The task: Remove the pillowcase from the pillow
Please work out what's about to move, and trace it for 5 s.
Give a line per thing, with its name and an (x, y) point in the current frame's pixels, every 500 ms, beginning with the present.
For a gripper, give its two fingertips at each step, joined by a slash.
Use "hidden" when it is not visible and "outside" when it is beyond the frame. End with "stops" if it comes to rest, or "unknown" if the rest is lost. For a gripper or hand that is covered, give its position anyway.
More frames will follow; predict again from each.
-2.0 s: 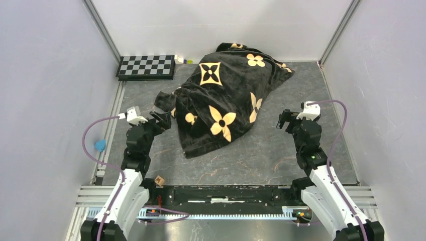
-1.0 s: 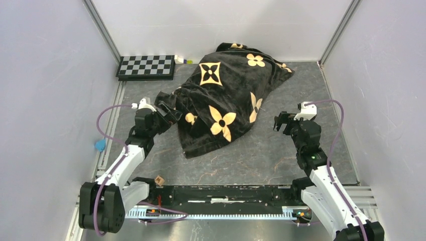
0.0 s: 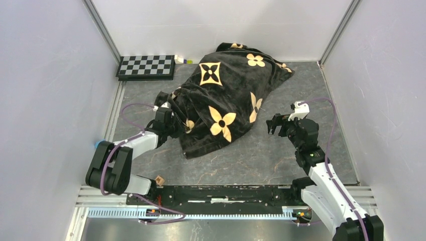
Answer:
black flower-patterned pillowcase: (224, 96) (221, 100) (220, 101) (220, 101) (220, 101) (220, 101) (221, 100) (219, 104) stops
robot's left gripper: (188, 130)/(189, 129) (182, 134)/(182, 134) (174, 147)/(187, 140) (173, 143)/(187, 134) (174, 145)/(186, 136) (181, 136)/(181, 136) (179, 140)/(179, 140) (168, 139)/(179, 129) (175, 136)/(185, 125) (187, 135)/(198, 124) (182, 136)/(194, 127)
robot's right gripper: (267, 120)/(285, 119) (264, 123)/(281, 123) (242, 124)/(257, 118) (216, 123)/(230, 111) (194, 125)/(205, 111) (208, 115)/(210, 113) (238, 99)/(238, 99) (233, 108)/(233, 108) (229, 113)/(230, 112) (224, 117)/(237, 106) (216, 116)/(231, 105)

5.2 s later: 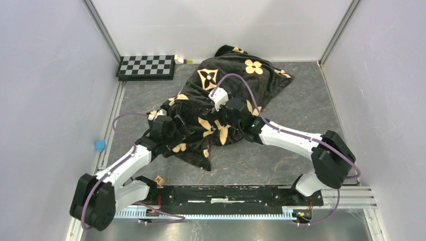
robot's left gripper: (181, 140)/(193, 130) (174, 144)/(186, 136) (177, 139)/(187, 131) (191, 131)/(202, 123) (200, 130)/(210, 121) (199, 125)/(209, 115) (198, 125)/(201, 122) (186, 141)/(186, 141) (186, 145)/(186, 145) (192, 150)/(192, 150) (192, 153)/(192, 153)
robot's right gripper: (208, 117)/(222, 104) (216, 110)/(227, 102) (228, 110)/(234, 106) (229, 113)/(229, 113) (228, 112)/(228, 112) (227, 110)/(227, 110) (231, 108)/(231, 108) (237, 108)/(237, 108) (241, 112)/(241, 112) (236, 117)/(239, 115) (209, 129)/(215, 119)

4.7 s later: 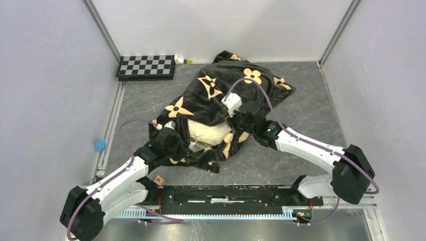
black flower-patterned pillowcase: (220, 108) (220, 108) (220, 109) (220, 109) (221, 109) (225, 108) (230, 107) (234, 107) (234, 110) stops
white and yellow pillow: (225, 102) (225, 102) (225, 102) (225, 102) (226, 101) (230, 99) (232, 98) (234, 97) (231, 99) (229, 100) (228, 104)
robot's left gripper: (192, 152)/(192, 152) (192, 153)/(192, 153) (192, 153)/(192, 153) (192, 153)/(192, 153) (191, 153)/(191, 153) (191, 142)/(191, 142) (186, 138)/(186, 138) (186, 141)/(186, 141) (184, 136)/(192, 131) (196, 135)/(203, 128) (200, 127)/(202, 125)
robot's right gripper: (227, 121)/(232, 117) (197, 134)/(201, 124) (199, 140)/(205, 129) (204, 142)/(214, 127) (212, 128)/(212, 127) (226, 116)/(226, 116) (237, 118)/(237, 118) (245, 114)/(245, 114) (236, 113)/(236, 113) (228, 118)/(228, 118) (222, 126)/(226, 120)

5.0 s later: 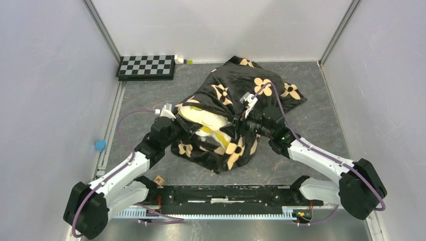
black flower-patterned pillowcase: (234, 111) (228, 114) (220, 112) (218, 111) (219, 111) (219, 111) (219, 112) (219, 112) (220, 109) (217, 111) (220, 107)
white and yellow pillow: (228, 104) (222, 110) (215, 108) (214, 108) (215, 108) (215, 109) (215, 109) (215, 108) (215, 105) (212, 107) (215, 100)
robot's left gripper: (200, 126)/(201, 125) (188, 130)/(188, 130) (181, 132)/(181, 132) (182, 133)/(182, 133) (183, 132)/(183, 132) (184, 130)/(184, 130) (184, 129)/(184, 129) (186, 128)/(186, 128) (187, 124)/(187, 124) (188, 123)/(188, 123) (191, 110)/(191, 110)
robot's right gripper: (220, 128)/(228, 119) (216, 141)/(228, 127) (200, 137)/(213, 123) (203, 139)/(215, 124) (225, 136)/(240, 123) (239, 136)/(256, 126) (222, 150)/(232, 133) (216, 144)/(227, 132) (246, 128)/(248, 127) (240, 131)/(254, 124) (227, 142)/(237, 127)

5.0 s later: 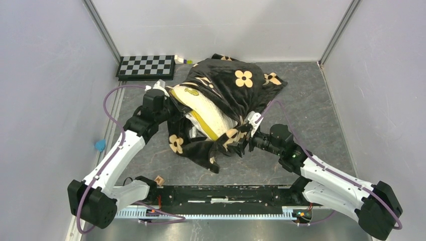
white and yellow pillow: (216, 99) (216, 99) (213, 97) (205, 95) (208, 101) (209, 104) (210, 104) (212, 104) (217, 101) (218, 102) (220, 103)
robot's left gripper: (191, 109)/(191, 109) (190, 107)/(190, 107) (188, 104)/(188, 104) (180, 88)/(180, 88) (183, 105)/(183, 105) (185, 109)/(185, 109) (187, 111)/(187, 111) (190, 112)/(190, 112) (201, 116)/(201, 116) (200, 119)/(200, 119) (200, 119)/(200, 119)
robot's right gripper: (227, 144)/(237, 128) (225, 153)/(234, 138) (224, 141)/(225, 140) (252, 140)/(252, 140) (249, 131)/(253, 129) (231, 129)/(242, 118) (210, 137)/(219, 122) (197, 137)/(208, 119) (202, 126)/(216, 109) (214, 130)/(228, 114) (225, 128)/(226, 127)

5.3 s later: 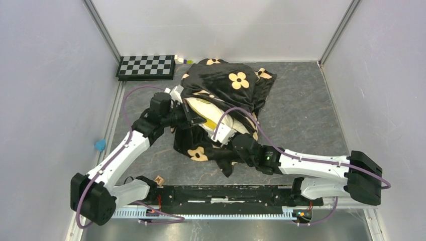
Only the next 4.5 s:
black flower-patterned pillowcase: (221, 112) (240, 111) (253, 105) (254, 103) (255, 103) (255, 103) (255, 103) (254, 103) (248, 104) (243, 106)
white and yellow pillow: (221, 104) (238, 106) (241, 101) (239, 102) (238, 104) (238, 104) (238, 104) (235, 103) (221, 105) (208, 110)
robot's left gripper: (205, 120)/(205, 120) (221, 110)/(221, 110) (204, 103)/(204, 103) (187, 105)/(199, 97) (182, 127)/(194, 117) (206, 138)/(216, 130) (212, 139)/(222, 131) (223, 128)/(223, 128) (196, 120)/(196, 120) (176, 124)/(176, 124)
robot's right gripper: (228, 133)/(228, 133) (218, 143)/(225, 132) (213, 140)/(227, 122) (228, 132)/(244, 117) (231, 132)/(247, 120) (234, 130)/(250, 121) (237, 129)/(248, 123) (241, 127)/(251, 123) (249, 119)/(254, 118) (256, 115)/(266, 114)

